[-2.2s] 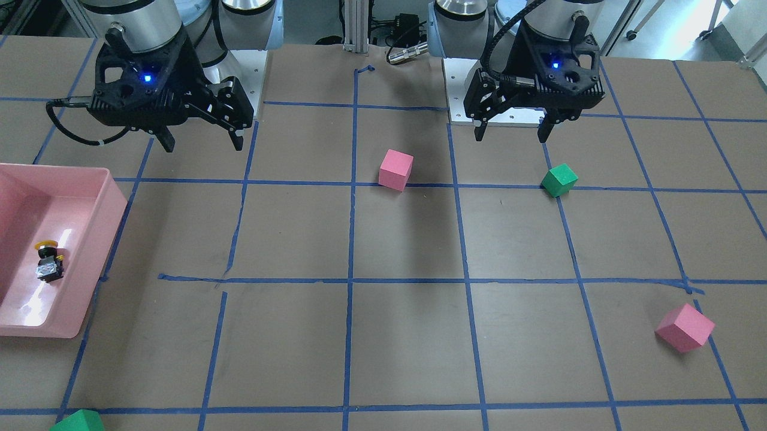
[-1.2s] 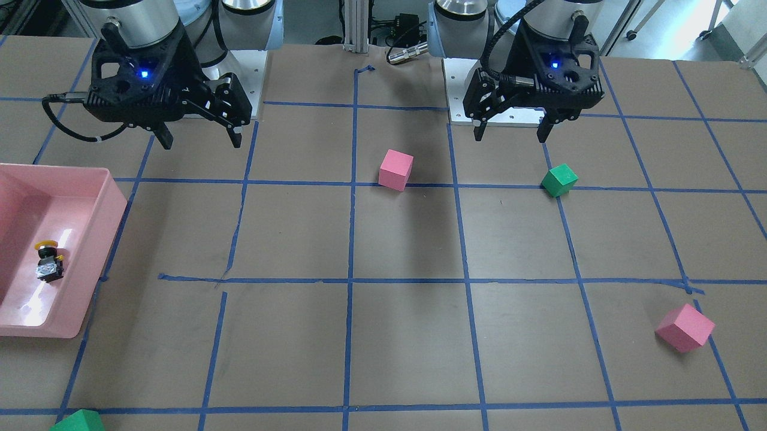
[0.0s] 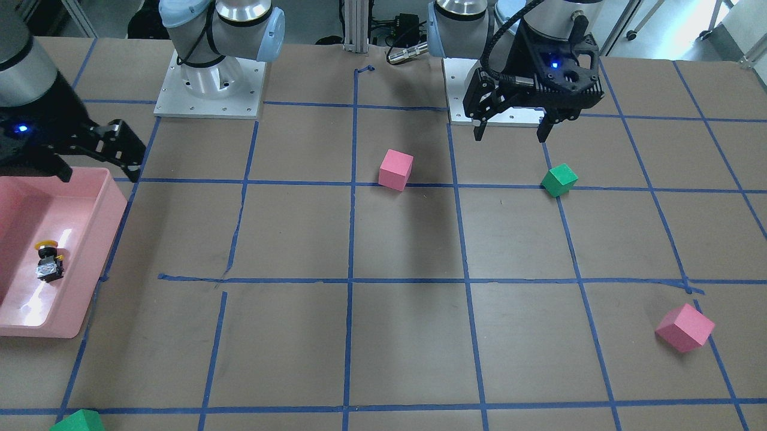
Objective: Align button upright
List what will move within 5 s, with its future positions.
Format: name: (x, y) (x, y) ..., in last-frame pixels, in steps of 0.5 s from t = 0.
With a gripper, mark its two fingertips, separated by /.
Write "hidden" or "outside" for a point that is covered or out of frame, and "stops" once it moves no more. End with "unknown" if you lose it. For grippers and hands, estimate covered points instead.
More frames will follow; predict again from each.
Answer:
yellow-capped black push button: (49, 261) (49, 261) (49, 261) (49, 261) (49, 261) (49, 261) (49, 261) (30, 248) (10, 236) (61, 245) (171, 274)
robot's right gripper: (140, 176)/(77, 176) (38, 214)/outside (13, 248)/outside (48, 254)/(1, 252) (73, 254)/(27, 254) (74, 258)/(29, 258) (74, 262)/(36, 260) (49, 265)/(29, 263) (4, 238)/outside (33, 245)/(8, 243) (185, 267)/(162, 266)

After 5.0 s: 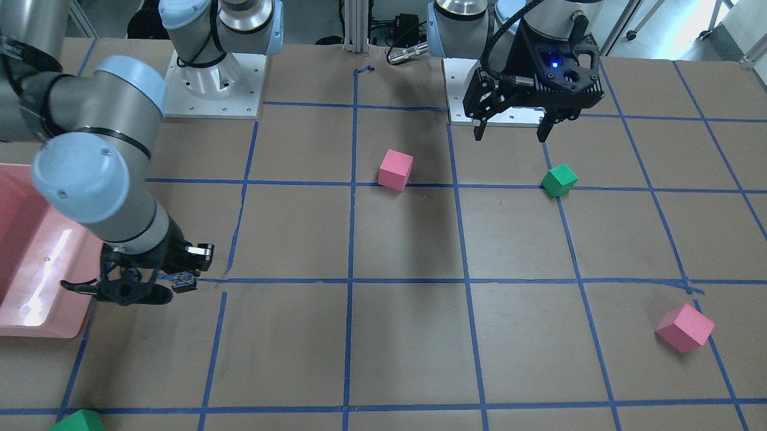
yellow-capped black push button: (181, 277) (240, 287) (300, 297) (360, 308) stops
robot's left gripper: (538, 138)/(481, 137) (539, 138)/(481, 137) (539, 138)/(481, 137) (539, 138)/(481, 137) (539, 138)/(481, 138) (539, 138)/(481, 137) (539, 139)/(481, 138) (532, 155)/(475, 154) (501, 187)/(446, 187) (462, 218)/(411, 216) (431, 240)/(383, 239)
robot's right gripper: (195, 269)/(172, 268) (295, 280)/(274, 280) (343, 289)/(324, 291) (369, 299)/(350, 300) (372, 304)/(354, 304) (374, 309)/(354, 308) (382, 304)/(338, 302) (324, 280)/(274, 280) (240, 216)/(182, 221) (212, 164)/(150, 170) (209, 169)/(144, 175)

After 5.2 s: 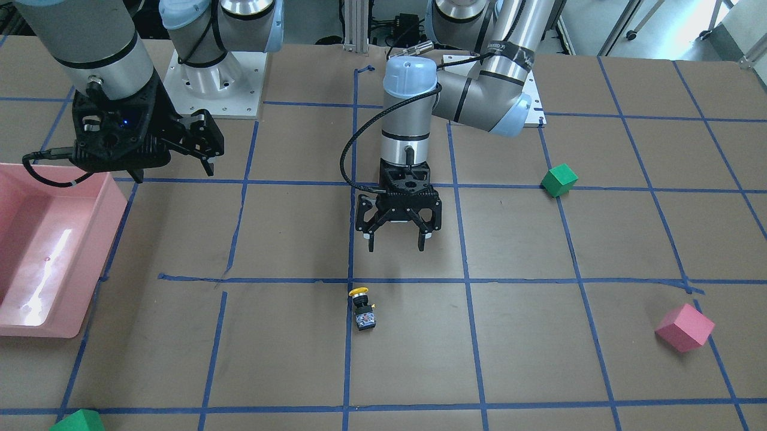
yellow-capped black push button: (363, 309) (363, 309) (363, 309) (363, 309) (363, 309) (365, 305) (369, 296) (371, 287) (361, 276) (352, 266) (347, 261)
robot's left gripper: (422, 248)/(376, 248) (398, 268)/(359, 272) (388, 289)/(352, 294) (382, 297)/(348, 302) (374, 300)/(351, 303) (369, 297)/(349, 299) (378, 292)/(357, 294) (375, 265)/(354, 268) (347, 243)/(329, 251) (354, 249)/(338, 259) (353, 249)/(337, 259)

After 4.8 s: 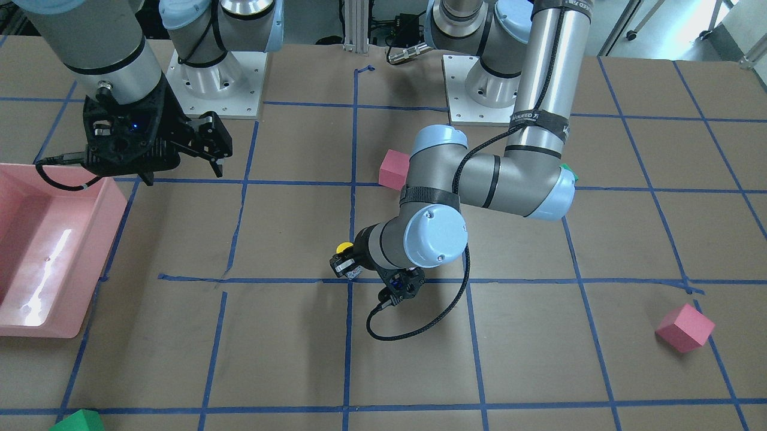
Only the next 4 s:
robot's left gripper: (354, 249)/(339, 260) (353, 250)/(338, 260) (354, 252)/(338, 262) (374, 245)/(337, 263) (421, 208)/(375, 218) (474, 154)/(420, 151) (529, 148)/(469, 140) (555, 161)/(494, 154) (552, 160)/(492, 156)

